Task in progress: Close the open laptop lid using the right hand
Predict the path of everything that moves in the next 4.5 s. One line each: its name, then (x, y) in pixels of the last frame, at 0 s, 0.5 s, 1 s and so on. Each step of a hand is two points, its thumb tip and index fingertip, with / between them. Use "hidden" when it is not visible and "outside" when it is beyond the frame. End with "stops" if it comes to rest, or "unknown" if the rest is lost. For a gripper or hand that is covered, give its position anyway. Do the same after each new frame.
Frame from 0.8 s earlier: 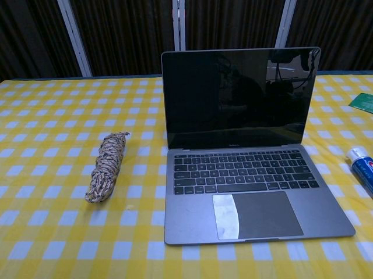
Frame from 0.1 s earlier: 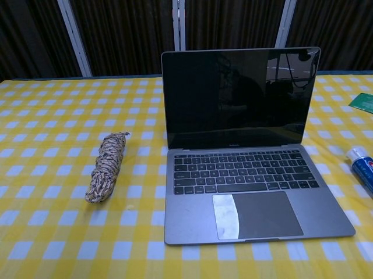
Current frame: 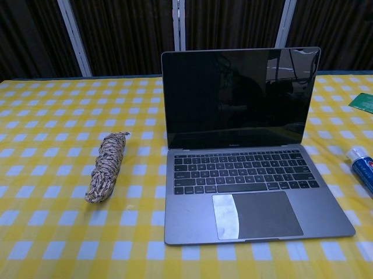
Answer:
gray laptop: (247, 149) (247, 149) (247, 149) (247, 149) (248, 152) (250, 167) (251, 194) (250, 197) stops
right robot hand: outside outside (275, 34)/(240, 36) (273, 41)/(243, 49) (273, 43)/(246, 54) (273, 69)/(241, 87) (284, 127)/(251, 157) (305, 188)/(272, 205) (326, 209)/(288, 217) (347, 120)/(291, 121)

